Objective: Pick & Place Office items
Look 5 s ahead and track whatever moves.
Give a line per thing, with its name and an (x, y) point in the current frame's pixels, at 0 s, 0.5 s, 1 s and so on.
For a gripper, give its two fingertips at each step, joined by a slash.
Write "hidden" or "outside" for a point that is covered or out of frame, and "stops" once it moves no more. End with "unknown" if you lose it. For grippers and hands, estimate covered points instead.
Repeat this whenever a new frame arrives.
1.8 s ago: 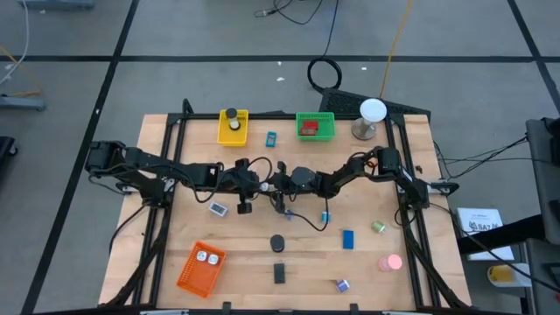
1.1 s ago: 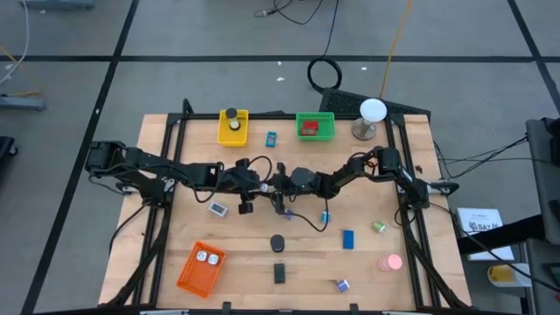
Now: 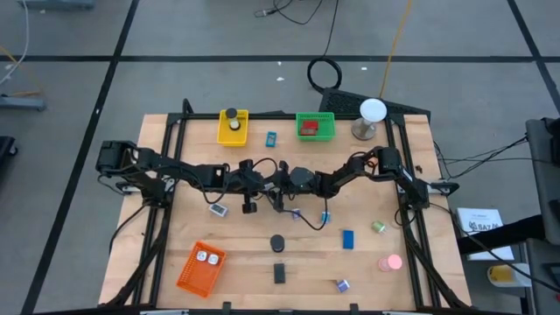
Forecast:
robot's left gripper: (265, 187)/(265, 187) (262, 181)/(262, 183) (248, 185)/(249, 187) (258, 178)/(262, 188) (263, 176)/(271, 191) (264, 176)/(272, 188) (266, 177)/(272, 190) (267, 178)/(271, 192) (269, 181)/(268, 196) (268, 185)/(268, 196) (265, 192)/(264, 199)
robot's right gripper: (258, 191)/(260, 182) (262, 188)/(264, 178) (290, 168)/(292, 164) (319, 158)/(319, 158) stops

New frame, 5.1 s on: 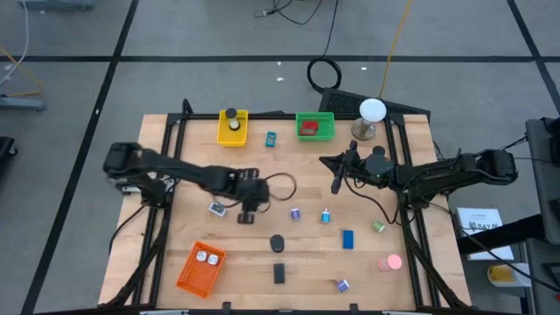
robot's left gripper: (260, 196)/(259, 204) (217, 249)/(214, 258) (208, 266)/(204, 275) (210, 271)/(207, 280) (212, 268)/(208, 278) (211, 266)/(207, 279) (207, 261)/(204, 275) (205, 262)/(201, 277) (202, 271)/(200, 280) (204, 284)/(204, 284) (208, 274)/(208, 274)

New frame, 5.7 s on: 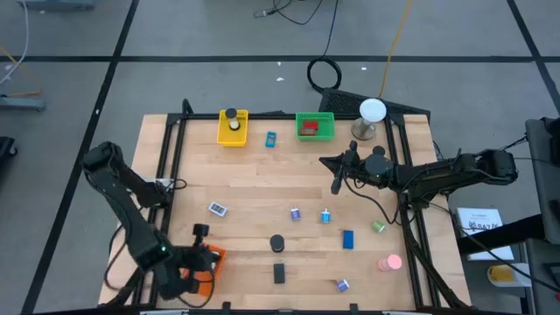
blue bottle with black cap: (277, 243) (277, 243) (277, 243) (277, 243) (266, 219) (255, 195) (237, 170) hidden hidden hidden hidden
robot's left gripper: (221, 259)/(221, 259) (255, 239)/(255, 241) (265, 227)/(263, 238) (281, 228)/(280, 252) (285, 232)/(285, 251) (275, 205)/(278, 218) (233, 154)/(241, 162) (227, 144)/(235, 150) (222, 145)/(232, 152) (218, 131)/(230, 140) (213, 118)/(213, 118)

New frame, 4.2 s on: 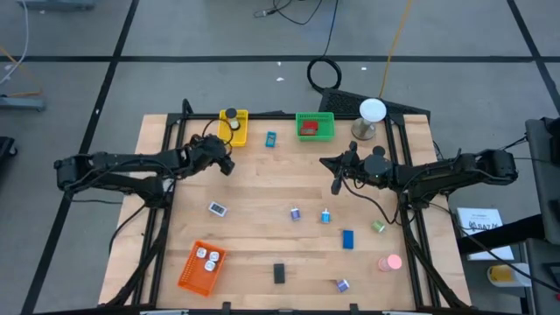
robot's left gripper: (220, 142)/(232, 152) (211, 120)/(219, 124) (215, 117)/(215, 117) (225, 115)/(225, 115) (231, 115)/(232, 115) (232, 117)/(233, 117) (231, 117)/(231, 118) (216, 129)/(217, 129) (214, 148)/(221, 154) (215, 145)/(228, 158) (213, 144)/(225, 156)

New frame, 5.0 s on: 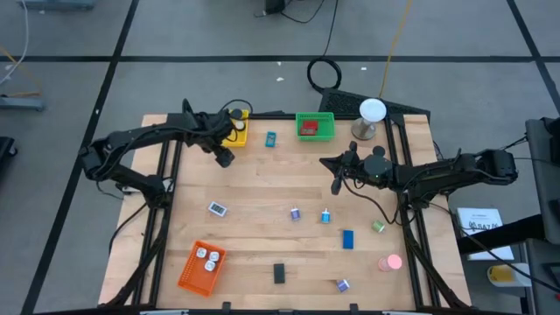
robot's left gripper: (213, 144)/(225, 156) (215, 149)/(224, 159) (217, 148)/(224, 156) (220, 124)/(229, 131) (219, 118)/(228, 124) (221, 115)/(231, 122) (219, 117)/(228, 123) (221, 119)/(230, 124) stops

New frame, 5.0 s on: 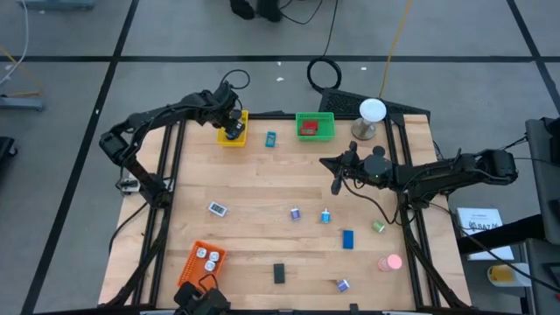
robot's left gripper: (222, 120)/(232, 126) (218, 115)/(232, 124) (224, 111)/(231, 119) (247, 143)/(247, 144) (248, 165)/(248, 165) stops
robot's right gripper: (319, 160)/(319, 160) (319, 160)/(319, 160) (319, 160)/(319, 160) (319, 160)/(319, 159) (318, 160)/(318, 160) (322, 171)/(322, 171) (331, 203)/(331, 203) (346, 239)/(350, 235) (346, 238)/(357, 231) (345, 240)/(353, 233) (342, 230)/(348, 223)

